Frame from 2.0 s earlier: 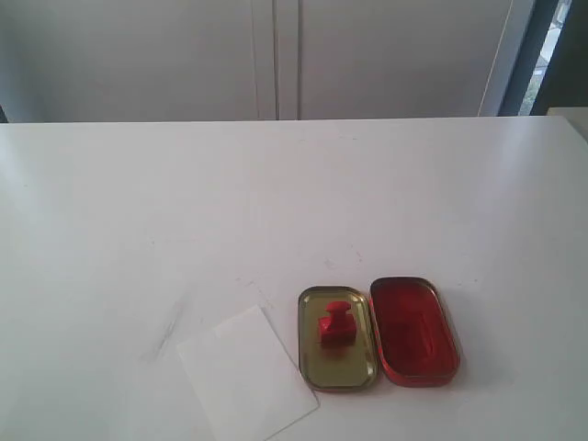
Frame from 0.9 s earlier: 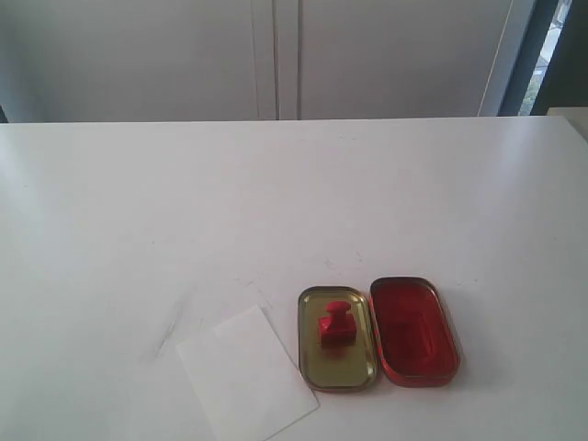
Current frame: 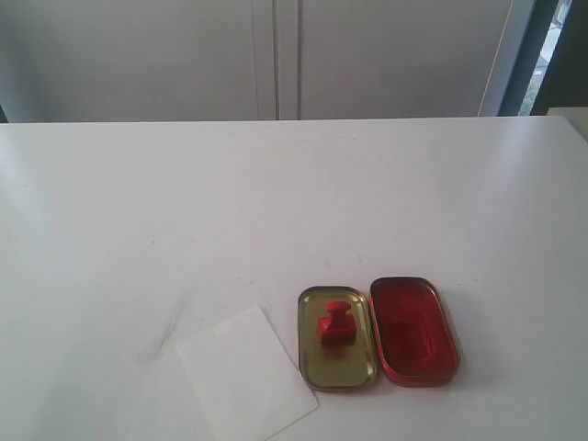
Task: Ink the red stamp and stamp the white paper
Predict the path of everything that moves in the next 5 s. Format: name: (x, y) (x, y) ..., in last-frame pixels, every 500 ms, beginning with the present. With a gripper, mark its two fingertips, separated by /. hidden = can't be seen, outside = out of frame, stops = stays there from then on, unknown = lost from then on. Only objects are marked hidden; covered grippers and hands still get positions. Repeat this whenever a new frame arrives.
robot's left gripper: outside outside outside outside outside (9, 233)/(13, 234) (127, 233)/(130, 235) (215, 251)/(217, 253) (283, 257)/(285, 260) (343, 299)/(344, 302) (340, 317)/(341, 320)

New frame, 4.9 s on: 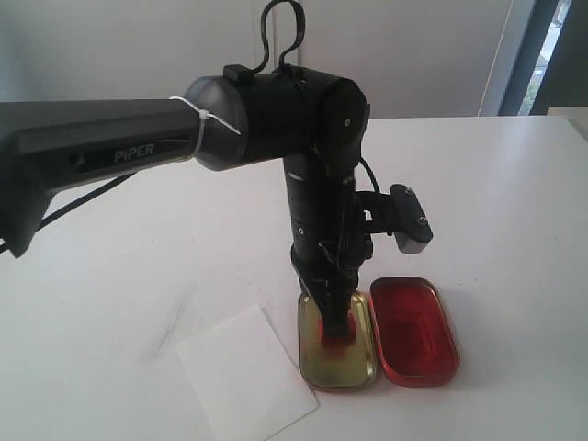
red stamp: (337, 324) (337, 324) (337, 324) (337, 324) (337, 324) (337, 324) (337, 324) (337, 324) (337, 324) (333, 320) (332, 310)
robot's left gripper: (338, 320)/(339, 323) (349, 307)/(350, 310) (350, 301)/(351, 304) (346, 284)/(354, 321) (341, 306)/(348, 343) (342, 310)/(353, 346) (345, 311)/(355, 342) (343, 313)/(354, 344) (344, 315)/(353, 344) (345, 322)/(352, 343) (337, 318)/(344, 339)

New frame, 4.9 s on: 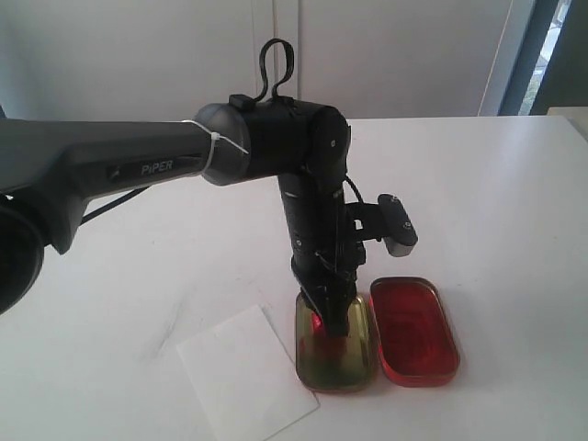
red stamp: (330, 316) (343, 286) (374, 262) (396, 280) (404, 288) (404, 277) (399, 288) (398, 297) stops
robot's left gripper: (339, 317)/(346, 338) (351, 289)/(359, 309) (382, 260)/(394, 278) (394, 285)/(408, 302) (419, 289)/(438, 305) (408, 276)/(429, 289) (402, 290)/(425, 301) (401, 295)/(424, 306) (400, 307)/(423, 318) (395, 309)/(417, 320) (394, 309)/(416, 320)

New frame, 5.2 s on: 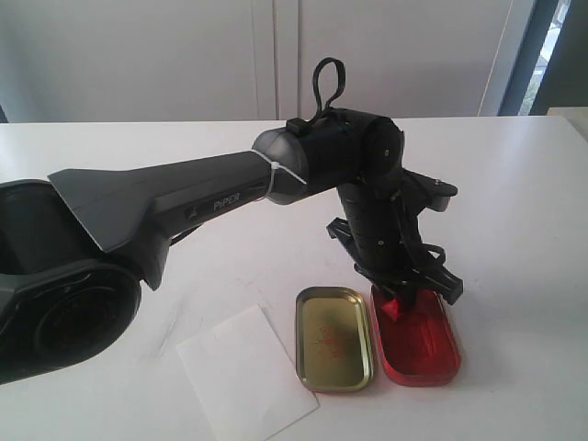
red stamp: (400, 300) (398, 300) (391, 300) (388, 299) (384, 299) (384, 297) (386, 288) (390, 284) (392, 280) (388, 276) (377, 265)
red ink pad tin: (415, 332) (413, 332) (406, 332) (403, 332) (399, 332) (399, 330) (400, 324) (404, 320) (403, 324) stops
robot's left gripper: (394, 309)/(416, 320) (394, 305)/(416, 317) (389, 305)/(411, 316) (387, 303)/(409, 315) (385, 302)/(407, 314) (386, 297)/(407, 309) (388, 289)/(410, 301) (389, 290)/(411, 301) (396, 281)/(418, 293) (395, 282)/(417, 293) (379, 266)/(401, 279)

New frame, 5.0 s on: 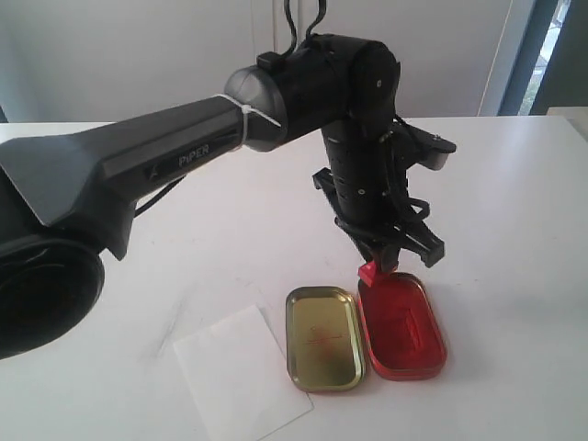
red stamp: (377, 265) (364, 217) (326, 219) (277, 249) (243, 288) (224, 323) (213, 345) (214, 350) (221, 358) (226, 364) (230, 366)
robot's left gripper: (379, 266)/(401, 279) (364, 216)/(384, 228) (327, 210)/(347, 222) (277, 239)/(295, 254) (226, 273)/(242, 291) (213, 305)/(230, 321) (210, 338)/(227, 353) (216, 338)/(233, 352) (228, 349)/(245, 365) (228, 359)/(244, 377) (232, 357)/(249, 375)

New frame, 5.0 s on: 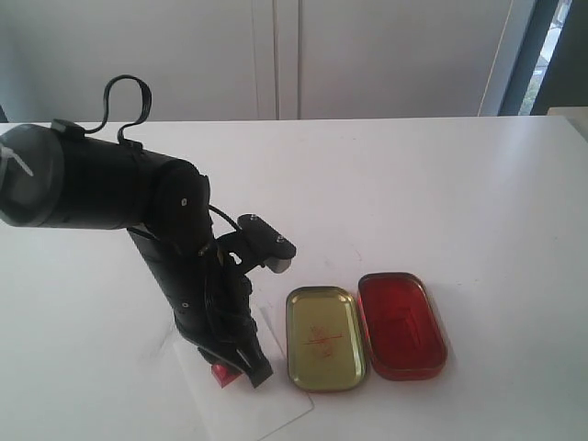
red stamp: (230, 366) (231, 367) (233, 362) (235, 364) (237, 366) (239, 367) (242, 367) (241, 364) (240, 352) (238, 339) (237, 329)
robot's left gripper: (232, 357)/(249, 375) (235, 358)/(251, 375) (237, 354)/(254, 370) (239, 360)/(256, 375) (240, 364)/(257, 379) (242, 362)/(258, 377) (240, 367)/(257, 382) (240, 368)/(257, 382) (239, 358)/(256, 373) (244, 332)/(261, 347) (236, 315)/(253, 330)

